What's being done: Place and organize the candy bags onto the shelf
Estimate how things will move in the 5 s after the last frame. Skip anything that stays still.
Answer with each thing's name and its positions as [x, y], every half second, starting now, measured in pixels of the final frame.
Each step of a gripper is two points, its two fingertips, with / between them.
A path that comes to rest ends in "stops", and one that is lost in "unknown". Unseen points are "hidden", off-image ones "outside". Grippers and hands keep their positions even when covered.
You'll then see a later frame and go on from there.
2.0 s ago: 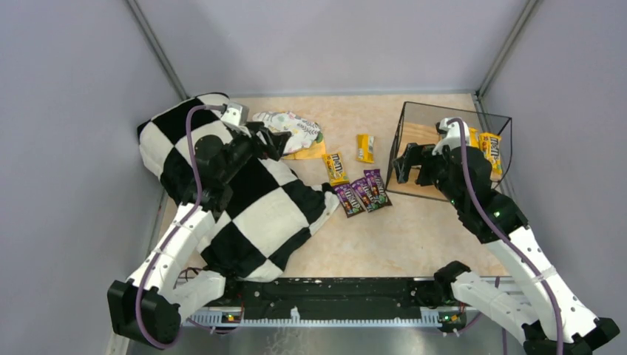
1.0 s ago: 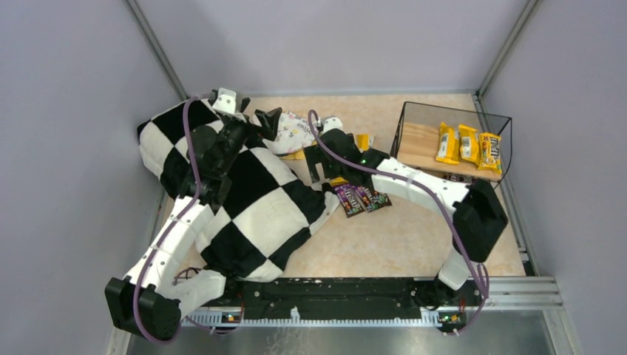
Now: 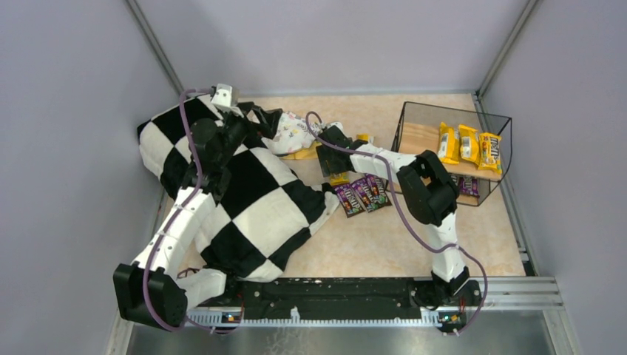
yellow M&M's bag: [335, 168] [335, 168] [335, 168] [338, 152] [392, 111] [428, 125] [429, 133] [430, 141] stops
robot's right gripper: [328, 171]/[345, 166] [328, 170]/[341, 165] [329, 169]/[339, 165] [330, 152]/[340, 148] [380, 110]/[393, 107] [433, 116]/[445, 116] [431, 125]/[442, 126] [429, 133]/[440, 134] [427, 136]/[438, 137] [425, 137]/[441, 137] [420, 122]/[442, 122]

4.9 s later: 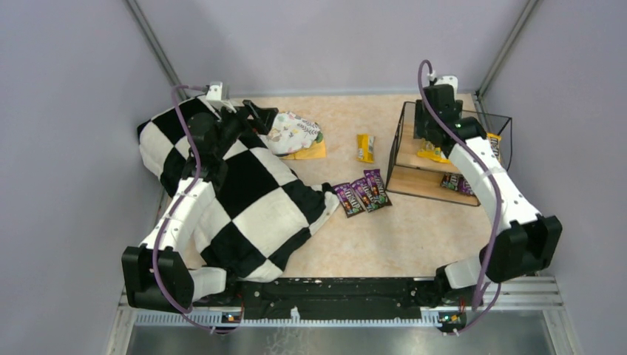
yellow M&M's bag: [365, 148] [365, 148] [365, 148] [365, 148] [365, 148] [365, 150] [360, 151] [353, 151] [348, 150] [347, 150] [343, 148]
robot's right gripper: [424, 129]/[444, 130] [339, 122]/[360, 117] [334, 155]/[353, 152] [356, 142]/[375, 143] [355, 147]/[371, 147] [357, 149]/[365, 149] [343, 137]/[350, 137] [334, 135]/[354, 131] [345, 157]/[363, 152] [344, 156]/[356, 153] [344, 157]/[350, 155]

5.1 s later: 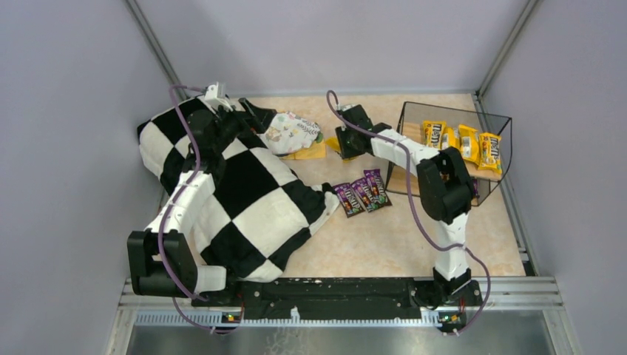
yellow M&M's bag: [342, 148] [396, 102] [428, 105] [420, 118] [413, 128] hidden [411, 139] stops
robot's left gripper: [254, 113]/[274, 110] [254, 113]/[274, 110] [261, 114]/[281, 112] [262, 114]/[282, 113] [262, 114]/[282, 113] [262, 114]/[282, 113] [262, 114]/[282, 113] [262, 114]/[282, 113] [267, 115]/[289, 115] stops
robot's right gripper: [342, 154]/[347, 153] [383, 108]/[391, 107] [422, 130]/[428, 132] [414, 138]/[418, 140] [411, 142]/[415, 145] [411, 142]/[417, 146] [409, 133]/[425, 140] [381, 170]/[402, 164] [360, 213]/[376, 205] [375, 203]/[386, 196] [375, 199]/[380, 195]

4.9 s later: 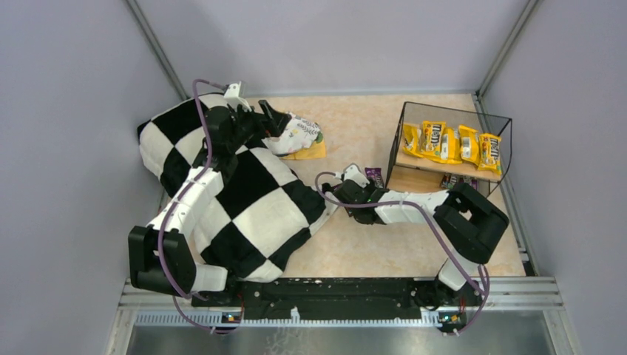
purple M&M's bag: [377, 186] hidden hidden hidden hidden [427, 188] hidden hidden [408, 184] stops
robot's right gripper: [375, 200]/[382, 195] [376, 195]/[377, 194] [376, 194]/[376, 194] [390, 207]/[390, 207] [405, 214]/[405, 214] [420, 204]/[420, 204] [426, 196]/[426, 196] [419, 188]/[421, 189] [400, 186]/[418, 188] [418, 194]/[431, 208] [419, 193]/[424, 206]

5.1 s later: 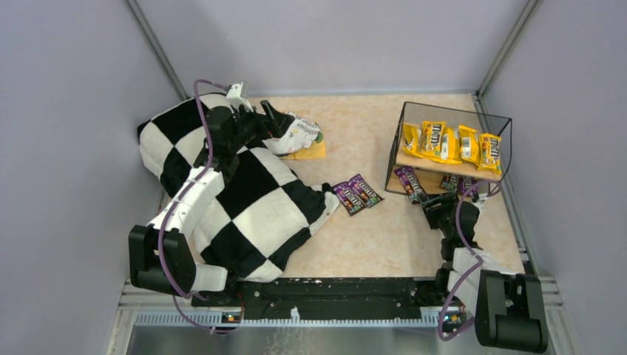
purple M&M's bag: [410, 184] [410, 182] [416, 184] [423, 186] [423, 185] [423, 184] [425, 182] [428, 180] stops
robot's right gripper: [420, 194]/[424, 205] [423, 191]/[423, 191] [439, 192]/[439, 192] [432, 201]/[434, 205] [418, 197]/[429, 206] [412, 198]/[416, 200] [419, 186]/[421, 189] [421, 181]/[426, 186] [433, 191]/[435, 194] [423, 189]/[423, 189] [424, 182]/[424, 182]

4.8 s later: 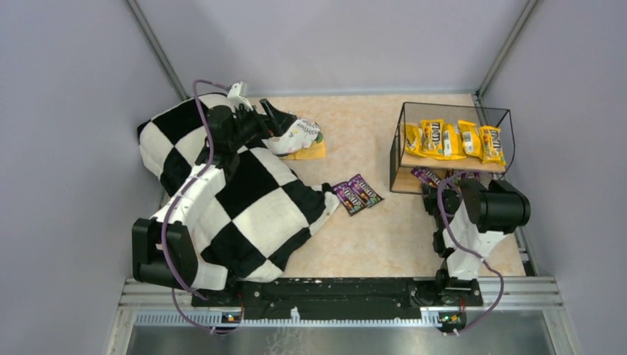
robot's right gripper: [423, 184]/[423, 184] [428, 176]/[428, 176] [427, 174]/[428, 177] [443, 192]/[450, 205] [442, 187]/[447, 195] [444, 187]/[446, 191] [443, 181]/[444, 182] [444, 183]/[447, 188] [440, 186]/[442, 190] [437, 185]/[438, 186] [436, 180]/[440, 188]

